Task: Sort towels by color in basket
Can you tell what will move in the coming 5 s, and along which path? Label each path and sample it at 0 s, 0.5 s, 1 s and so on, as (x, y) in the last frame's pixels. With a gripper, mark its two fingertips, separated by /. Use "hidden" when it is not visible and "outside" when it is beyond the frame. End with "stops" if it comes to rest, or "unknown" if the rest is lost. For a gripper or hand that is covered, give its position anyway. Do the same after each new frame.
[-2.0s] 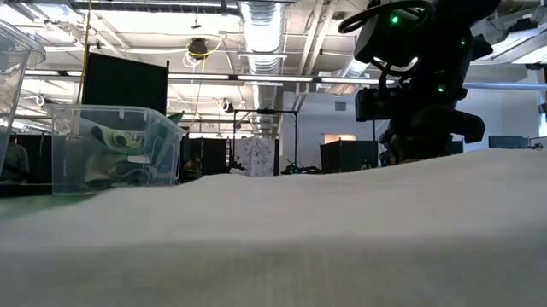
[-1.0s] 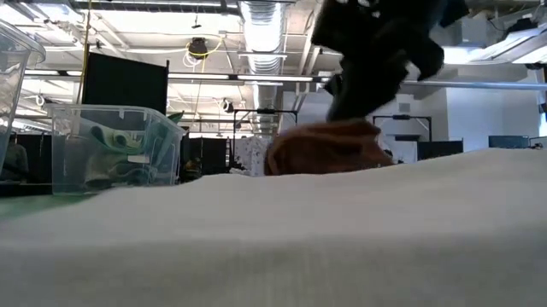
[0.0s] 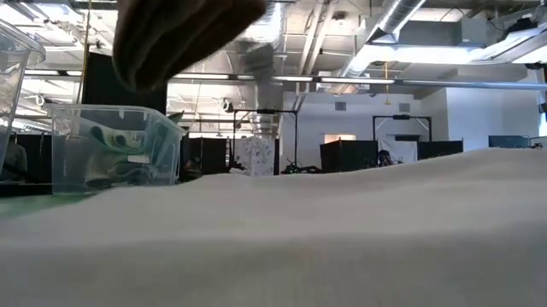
brown towel: (184, 17) (128, 0) hidden hidden hidden (4, 0) (6, 9) (11, 16) (15, 21) (4, 21) hidden
robot's left gripper: outside (119, 0)/outside (102, 20)/(88, 16) (101, 21)/(87, 16) (103, 22)/(90, 17) (104, 12)/(88, 0) outside outside outside outside outside
robot's right gripper: outside outside outside outside outside outside outside outside outside outside/(106, 15) (254, 25)/(240, 43)

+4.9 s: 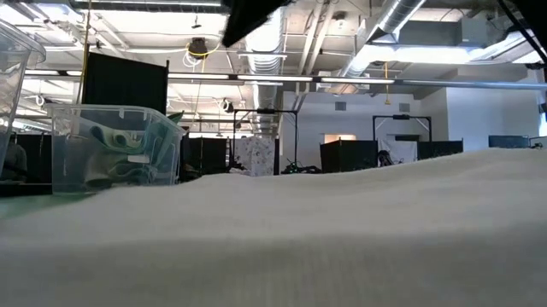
white and tan striped towel: hidden hidden hidden hidden hidden (538, 158) (397, 158) (273, 141) (207, 106) (186, 42) (164, 9)
robot's right gripper: (234, 30)/(222, 46) (318, 1)/(288, 30) (441, 95)/(375, 119) outside/(523, 190) outside/(544, 265) outside (392, 151)/(389, 149) (281, 99)/(280, 98) (233, 83)/(234, 83) (210, 12)/(211, 12) outside

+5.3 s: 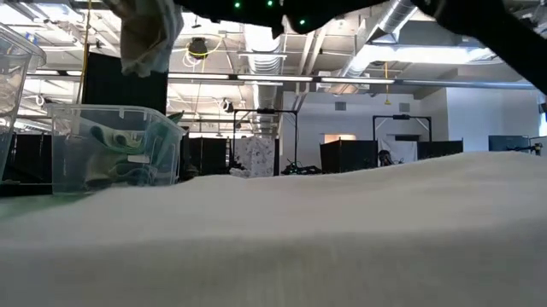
white and tan striped towel: (144, 21) (132, 58) (123, 90) (107, 113) (107, 113) (107, 113) (107, 114) (105, 132) (103, 143) stops
robot's left gripper: outside outside outside outside (130, 4)/(124, 3) (146, 43)/(142, 47) (142, 73)/(139, 76) (133, 111)/(131, 112) (124, 152)/(123, 153) (129, 123)/(130, 122) (157, 76)/(157, 70)
robot's right gripper: outside (158, 54)/(159, 55) (156, 79)/(161, 82) (161, 76)/(169, 82) (214, 52)/(220, 56) outside outside outside outside outside outside

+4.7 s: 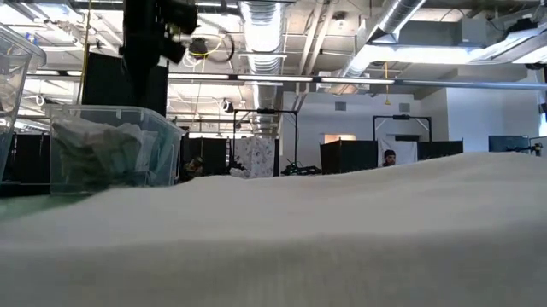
white towel: (291, 235) (291, 235) (291, 235) (291, 235) (273, 222) (261, 205) (271, 196) (282, 188) (246, 153) (227, 98) (199, 77)
robot's left gripper: (137, 102)/(138, 99) (166, 61)/(163, 51) (177, 53)/(165, 39) (174, 92)/(154, 76) (184, 126)/(162, 113) (197, 157)/(174, 151) (206, 146)/(183, 138) (188, 138)/(155, 125) (169, 121)/(126, 100) (156, 19)/outside (130, 4)/outside
robot's right gripper: outside outside outside (511, 38)/(390, 79) (426, 253)/(335, 225) (366, 263)/(347, 256) (331, 243)/(326, 240) (310, 177)/(309, 176) (271, 113)/(272, 113) (251, 56)/(253, 58) (241, 0)/(242, 2)

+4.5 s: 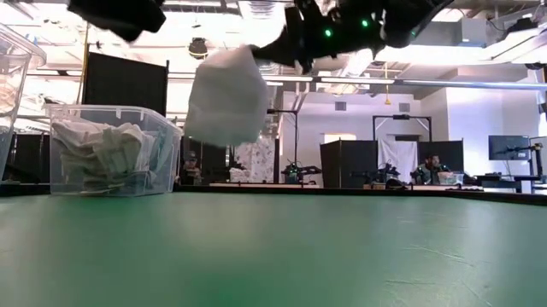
white towel: (227, 98) (199, 77) (172, 55) (155, 65) (146, 95) (143, 100) (181, 79) (197, 64) (179, 56) (162, 48) (146, 38)
robot's left gripper: (156, 19)/outside (130, 4)/outside outside outside outside (116, 14)/(108, 16) (133, 19)/(131, 27) (118, 30)/(125, 26) (122, 12)/outside (121, 9)/outside (119, 9)/outside
robot's right gripper: (251, 56)/(253, 58) (241, 0)/(242, 2) (196, 12)/(197, 13) (158, 49)/(159, 51) (153, 77)/(154, 78) (157, 55)/(158, 57) (193, 35)/(192, 38) (208, 17)/(207, 20) (189, 9)/(188, 9) (176, 0)/outside outside

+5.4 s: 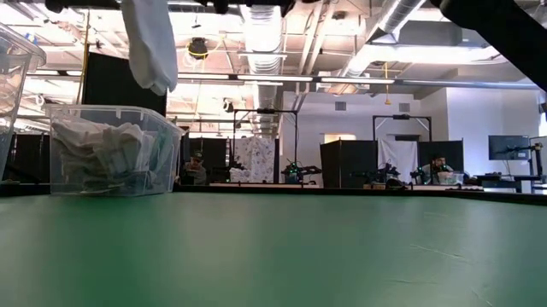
white towel: (150, 38) (128, 43) (126, 53) (123, 64) (122, 72) (124, 87) (124, 122) (126, 136) (129, 141) (130, 138) (130, 135)
robot's left gripper: (120, 3)/outside (122, 2)/outside outside (125, 22)/(126, 22) (126, 17)/(126, 17) (127, 33)/(127, 33) (122, 90)/(122, 90) (127, 129)/(127, 129) (132, 153)/(133, 153) (133, 125)/(139, 127) (159, 82)/(166, 77)
robot's right gripper: outside outside outside (173, 48)/(176, 47) (199, 84)/(204, 86) (211, 101)/(212, 103) (269, 117)/(261, 125) (284, 104)/(267, 115) (292, 96)/(272, 109) (308, 88)/(285, 104) outside/(328, 24)

